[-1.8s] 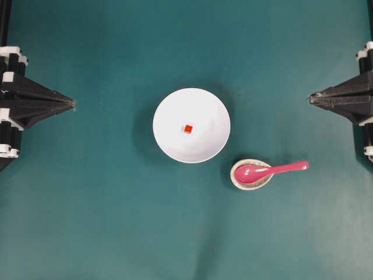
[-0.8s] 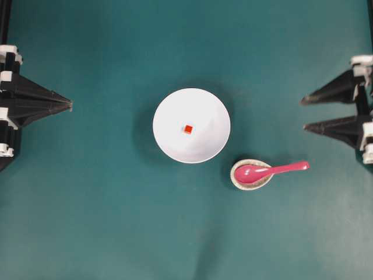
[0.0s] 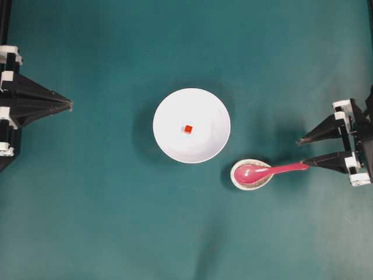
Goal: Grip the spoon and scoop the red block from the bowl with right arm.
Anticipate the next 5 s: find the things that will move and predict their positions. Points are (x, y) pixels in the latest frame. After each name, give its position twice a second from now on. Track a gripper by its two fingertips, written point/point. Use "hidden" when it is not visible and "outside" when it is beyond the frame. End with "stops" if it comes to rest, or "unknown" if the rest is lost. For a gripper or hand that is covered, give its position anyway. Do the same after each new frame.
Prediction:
pink spoon: (269, 171) (269, 171) (269, 171) (269, 171) (267, 169) (267, 167) (267, 167) (270, 167) (265, 138) (257, 123) (252, 130)
right gripper: (297, 142)/(301, 162) (293, 151)/(298, 170) (286, 159)/(290, 177) (284, 158)/(287, 174) (286, 160)/(287, 172) (288, 161)/(287, 171) (288, 161)/(288, 171) (294, 159)/(293, 171) (294, 132)/(291, 143) (286, 118)/(284, 128) (278, 125)/(275, 134)

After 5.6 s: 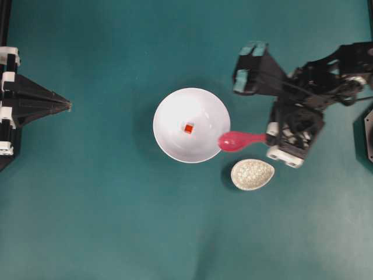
pink spoon: (245, 139) (259, 155) (269, 166) (271, 169) (262, 171) (268, 171) stops
right gripper: (267, 134)/(265, 141) (283, 151)/(281, 158) (292, 161)/(291, 168) (293, 162)/(291, 172) (311, 152)/(308, 166) (293, 147)/(294, 163) (280, 150)/(284, 166) (287, 154)/(291, 170) (291, 155)/(295, 170) (291, 158)/(295, 173) (289, 158)/(293, 173)

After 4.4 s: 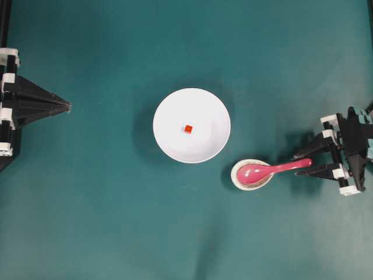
pink spoon: (270, 170) (270, 170) (270, 170) (263, 171) (246, 175) (233, 156) (220, 136) (209, 129) (199, 124) (195, 123) (203, 125)
small red block: (188, 129) (188, 129) (188, 129) (188, 129) (188, 129) (188, 129) (188, 129) (180, 127) (172, 125) (167, 125) (175, 127)
right gripper: (291, 158)/(295, 173) (290, 158)/(293, 173) (287, 159)/(291, 173) (282, 161)/(284, 173) (268, 164)/(270, 175) (247, 147)/(248, 156) (227, 130)/(227, 137) (216, 124)/(216, 131) (206, 119)/(206, 126) (202, 119)/(201, 126) (212, 120)/(210, 127)

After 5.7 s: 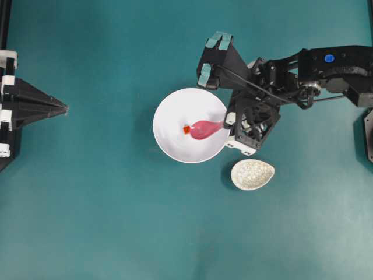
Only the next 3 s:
pink spoon: (214, 127) (215, 128) (199, 125) (190, 124) (191, 122) (197, 118) (206, 116)
small red block: (186, 129) (187, 129) (171, 128) (166, 126) (168, 122) (175, 116) (185, 114)
right gripper: (225, 121)/(224, 128) (221, 123)/(220, 129) (206, 120)/(205, 127) (199, 119)/(198, 126) (204, 117)/(203, 123) (215, 112)/(213, 120) (232, 110)/(230, 119)

